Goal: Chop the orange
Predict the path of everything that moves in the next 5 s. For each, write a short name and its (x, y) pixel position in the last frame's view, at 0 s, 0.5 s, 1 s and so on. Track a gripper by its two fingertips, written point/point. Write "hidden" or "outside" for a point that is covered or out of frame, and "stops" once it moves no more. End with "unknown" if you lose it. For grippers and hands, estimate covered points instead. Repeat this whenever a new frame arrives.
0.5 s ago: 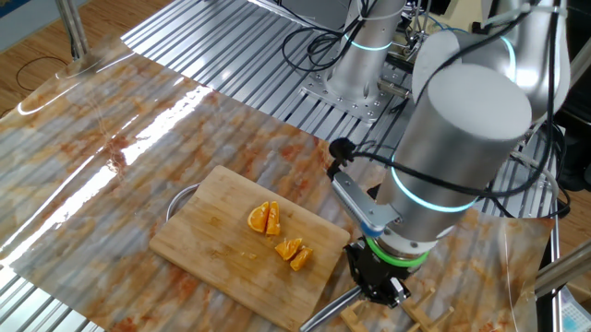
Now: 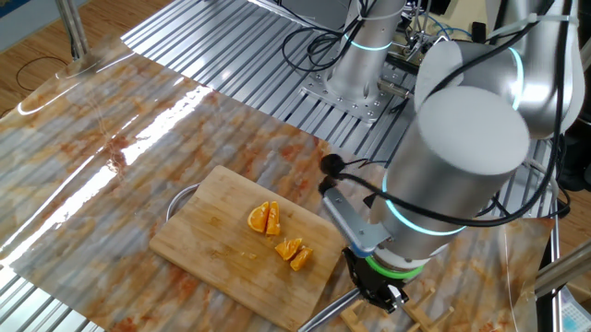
gripper: (366, 293)/(365, 293) (367, 292)/(367, 291) (370, 287)/(369, 286) (364, 298)/(364, 298) (361, 300)/(361, 300) (361, 301)/(360, 301) (365, 303)/(358, 295) (367, 300)/(361, 292) (369, 300)/(363, 292) (374, 299)/(368, 290) (376, 300)/(370, 291)

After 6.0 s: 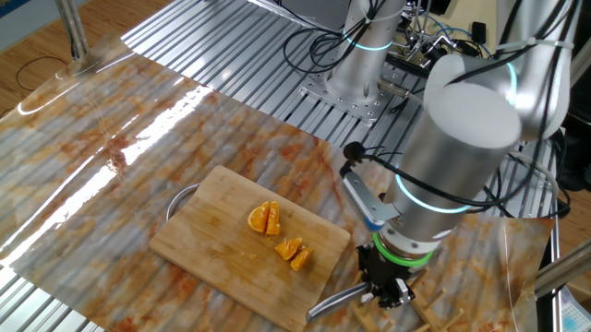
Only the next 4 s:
gripper: (378, 302)/(372, 292) (377, 298)/(375, 294) (378, 296)/(376, 292) (385, 300)/(374, 283) (388, 294)/(375, 275) (387, 285)/(375, 268) (378, 277)/(371, 267) (352, 280)/(352, 280) (313, 278)/(313, 278)

